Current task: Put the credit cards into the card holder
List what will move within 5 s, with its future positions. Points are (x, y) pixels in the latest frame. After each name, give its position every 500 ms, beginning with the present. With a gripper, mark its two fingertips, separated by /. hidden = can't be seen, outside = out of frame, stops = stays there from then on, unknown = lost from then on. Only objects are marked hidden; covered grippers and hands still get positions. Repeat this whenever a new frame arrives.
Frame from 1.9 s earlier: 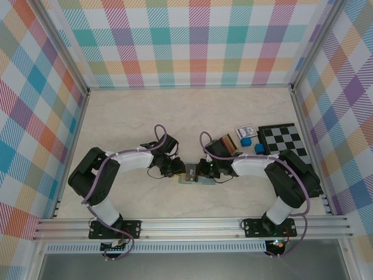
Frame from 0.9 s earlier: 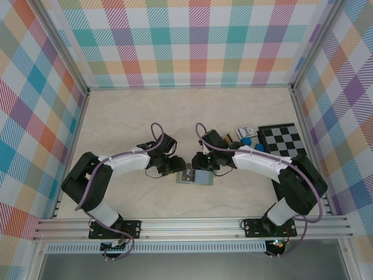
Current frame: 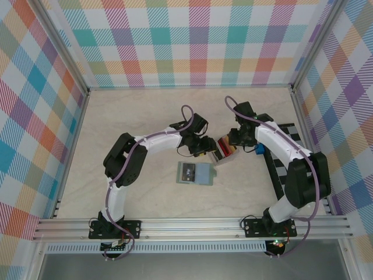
gold credit card: (229, 143) (228, 144) (227, 145) (227, 145) (228, 145) (228, 144) (229, 143) (227, 139) (221, 137) (213, 135) (209, 135)
robot's left gripper: (206, 154)/(215, 151) (207, 154)/(212, 152) (205, 153)/(210, 152) (205, 153)/(210, 152) (205, 153)/(210, 152) (205, 153)/(210, 152) (205, 153)/(210, 152) (203, 151)/(210, 150) (190, 141)/(198, 135) (200, 138)/(205, 131) (205, 135)/(206, 135)
robot's right gripper: (233, 142)/(243, 142) (231, 142)/(241, 142) (227, 143)/(237, 142) (228, 143)/(238, 141) (229, 143)/(235, 141) (230, 141)/(234, 141) (232, 139)/(234, 138) (230, 134)/(230, 134) (224, 137)/(224, 137) (215, 134)/(215, 134) (214, 135)/(214, 135)

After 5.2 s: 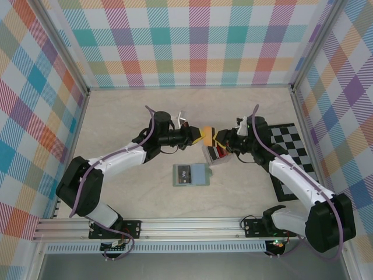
gold credit card: (209, 136) (189, 165) (185, 173) (187, 173) (190, 173) (194, 174) stops
robot's left gripper: (204, 135)/(204, 135) (184, 168)/(184, 168) (183, 171)/(183, 171) (183, 173)/(183, 173) (186, 173)/(186, 173) (190, 174)/(192, 174) (189, 175)/(195, 173) (169, 169)/(182, 165) (169, 174)/(181, 169) (176, 171)/(184, 167) (189, 167)/(196, 164)
robot's right gripper: (213, 138)/(216, 140) (205, 172)/(217, 174) (205, 172)/(215, 173) (208, 174)/(211, 174) (208, 174)/(210, 175) (206, 175)/(208, 175) (207, 175)/(209, 176) (208, 176)/(211, 176) (208, 176)/(211, 176) (208, 176)/(210, 177) (205, 175)/(208, 176)

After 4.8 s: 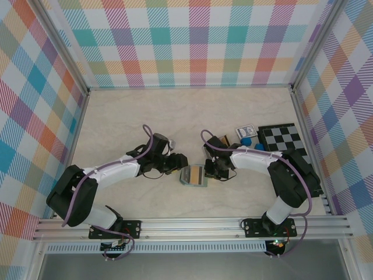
robot's left gripper: (181, 168)/(188, 165) (194, 173)/(201, 170) (194, 173)/(201, 170) (190, 171)/(199, 168) (181, 173)/(190, 171) (184, 176)/(191, 174) stops
robot's right gripper: (207, 176)/(209, 177) (209, 174)/(212, 175) (212, 172)/(215, 172) (211, 172)/(212, 172) (210, 172)/(210, 172) (208, 172)/(208, 172) (200, 172)/(200, 172) (198, 171)/(198, 171) (197, 172)/(197, 172) (197, 174)/(197, 174) (197, 166)/(202, 168)

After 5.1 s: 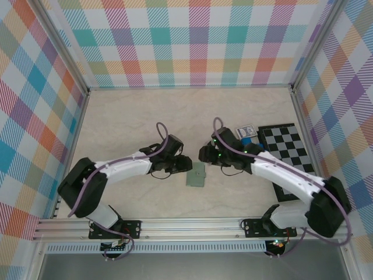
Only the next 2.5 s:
robot's left gripper: (183, 169)/(190, 167) (128, 148)/(149, 143) (104, 146)/(124, 139) (114, 144)/(134, 141) stops
robot's right gripper: (202, 155)/(213, 157) (252, 147)/(274, 150) (246, 141)/(267, 142) (247, 135)/(267, 135) stops

